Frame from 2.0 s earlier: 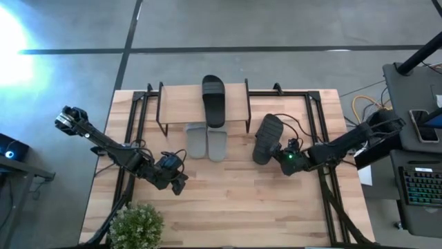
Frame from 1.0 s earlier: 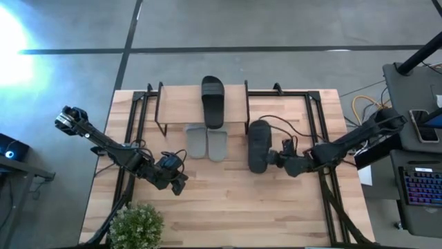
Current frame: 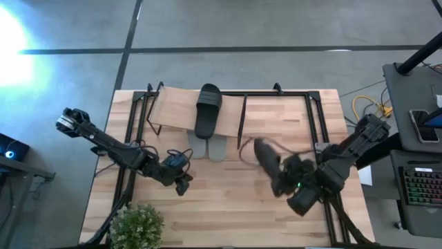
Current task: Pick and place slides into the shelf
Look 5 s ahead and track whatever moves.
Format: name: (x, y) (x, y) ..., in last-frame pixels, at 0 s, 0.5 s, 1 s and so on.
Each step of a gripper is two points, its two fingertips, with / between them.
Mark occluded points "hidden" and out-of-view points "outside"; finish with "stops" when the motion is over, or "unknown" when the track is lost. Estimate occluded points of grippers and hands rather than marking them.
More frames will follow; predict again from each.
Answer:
black slide sandal: (268, 163) (253, 173) (251, 158) (258, 158) (260, 180) (255, 195) (250, 207) (251, 207) (251, 207) (243, 209) (238, 209)
black slide sandal: (208, 111) (208, 111) (210, 108) (212, 102) stops
wooden shelf with black legs: (198, 113) (198, 113) (199, 111) (202, 107) stops
robot's left gripper: (192, 178)/(192, 178) (193, 176)/(193, 176) (193, 176)/(193, 176) (193, 176)/(193, 176) (192, 175)/(192, 175) (192, 176)/(192, 176) (193, 178)/(193, 178) (209, 183)/(209, 183) (208, 182)/(208, 182) (187, 182)/(187, 182) (194, 187)/(194, 187)
robot's right gripper: (275, 175)/(279, 172) (265, 176)/(267, 174) (261, 169)/(263, 167) (263, 157)/(266, 156) (276, 194)/(278, 192) (262, 210)/(266, 202) (272, 203)/(283, 195) (281, 203)/(292, 198) (274, 210)/(281, 208) (261, 200)/(262, 200) (261, 184)/(262, 184)

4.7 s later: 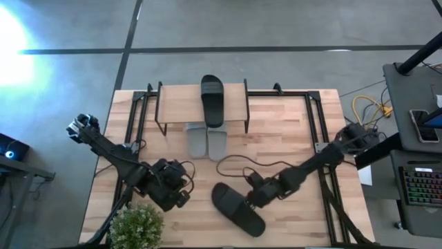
black slide sandal: (238, 210) (238, 209) (238, 208) (238, 208) (238, 208) (242, 210) (243, 211) (248, 214) (222, 180) (188, 136) (182, 113)
robot's left gripper: (186, 182)/(186, 182) (208, 189)/(208, 189) (218, 199)/(218, 199) (218, 199)/(221, 201) (221, 200)/(225, 202) (225, 204)/(229, 207) (229, 204)/(232, 206) (235, 210)/(237, 211) (224, 201)/(224, 201) (180, 139)/(180, 139) (169, 109)/(169, 109)
robot's right gripper: (246, 200)/(247, 199) (268, 189)/(269, 189) (282, 200)/(285, 200) (277, 202)/(285, 200) (278, 199)/(287, 197) (278, 198)/(287, 196) (279, 198)/(287, 195) (279, 198)/(287, 195) (280, 198)/(288, 196) (266, 195)/(274, 192) (244, 179)/(251, 176)

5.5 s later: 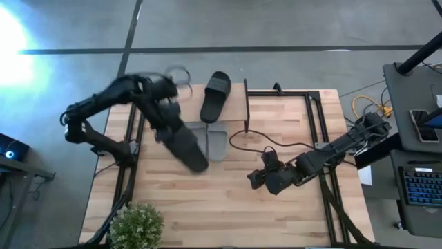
black slide sandal: (182, 144) (180, 200) (184, 204) (182, 202) (182, 202) (182, 202) (182, 202) (182, 202) (183, 197) (179, 164) (181, 120)
robot's left gripper: (172, 140)/(172, 140) (175, 193)/(175, 193) (181, 188)/(181, 192) (162, 174)/(163, 183) (172, 179)/(173, 189) (177, 199)/(179, 206) (182, 199)/(185, 210) (178, 184)/(182, 194) (180, 182)/(180, 182) (185, 149)/(185, 149) (162, 93)/(162, 93)
robot's right gripper: (247, 176)/(255, 173) (251, 188)/(257, 185) (250, 187)/(256, 185) (247, 195)/(251, 190) (228, 193)/(231, 183) (242, 179)/(248, 170) (249, 180)/(255, 172) (251, 178)/(257, 170) (254, 169)/(261, 162) (263, 154)/(271, 147) (262, 144)/(271, 138)

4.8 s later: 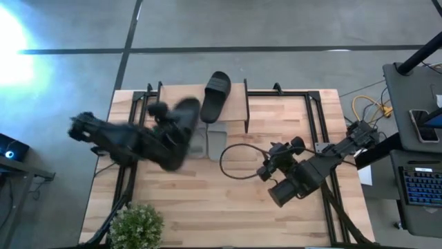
black slide sandal: (180, 132) (181, 101) (186, 101) (191, 101) stops
robot's left gripper: (179, 116)/(179, 116) (178, 85)/(178, 85) (182, 82)/(182, 82) (191, 84)/(191, 84) (193, 86)/(193, 86) (192, 86)/(193, 89) (193, 92)/(195, 97) (186, 103)/(188, 107) (169, 108)/(172, 111) (172, 98)/(175, 100) (172, 93)/(176, 95)
robot's right gripper: (263, 150)/(271, 143) (264, 133)/(273, 128) (265, 130)/(274, 125) (267, 132)/(276, 128) (270, 130)/(279, 126) (272, 129)/(281, 125) (272, 129)/(281, 125) (273, 138)/(282, 134) (243, 112)/(251, 110) (238, 97)/(239, 97) (237, 93)/(237, 93)

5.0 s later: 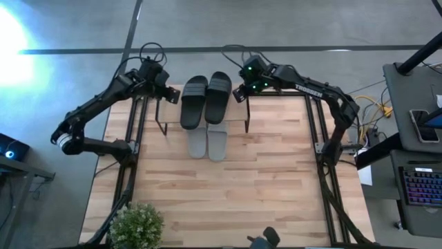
robot's left gripper: (172, 93)/(176, 95) (173, 94)/(176, 95) (174, 95)/(178, 96) (177, 93)/(181, 94) (175, 113)/(177, 116) (184, 130)/(186, 133) (187, 130)/(189, 134) (191, 127)/(193, 131) (181, 123)/(184, 126) (168, 105)/(172, 107) (163, 96)/(167, 98)
robot's right gripper: (237, 93)/(237, 93) (230, 91)/(230, 91) (226, 93)/(226, 93) (237, 88)/(237, 88) (232, 75)/(232, 75) (226, 75)/(226, 75) (222, 75)/(222, 75) (221, 80)/(221, 80) (221, 78)/(221, 78) (239, 86)/(239, 86) (230, 89)/(230, 89)

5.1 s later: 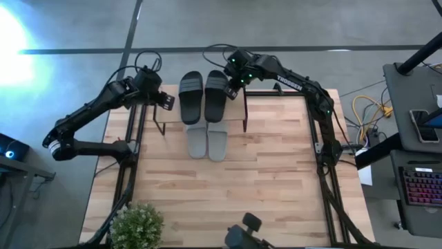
gray slide sandal: (217, 138) (217, 138) (217, 138) (217, 138) (217, 138) (217, 138) (217, 138) (217, 135) (215, 121) stops
robot's left gripper: (163, 96)/(167, 97) (162, 99)/(166, 100) (170, 114)/(172, 116) (173, 138)/(175, 141) (182, 161)/(183, 162) (191, 169)/(191, 169) (192, 169)/(192, 169) (184, 163)/(184, 163) (182, 160)/(182, 160) (196, 166)/(196, 166) (201, 164)/(201, 164)
robot's right gripper: (229, 87)/(229, 87) (234, 92)/(234, 92) (241, 106)/(241, 106) (243, 138)/(243, 138) (234, 159)/(234, 159) (225, 165)/(225, 165) (218, 166)/(218, 166) (219, 159)/(219, 159) (214, 142)/(214, 142) (217, 159)/(217, 159) (248, 148)/(248, 148)

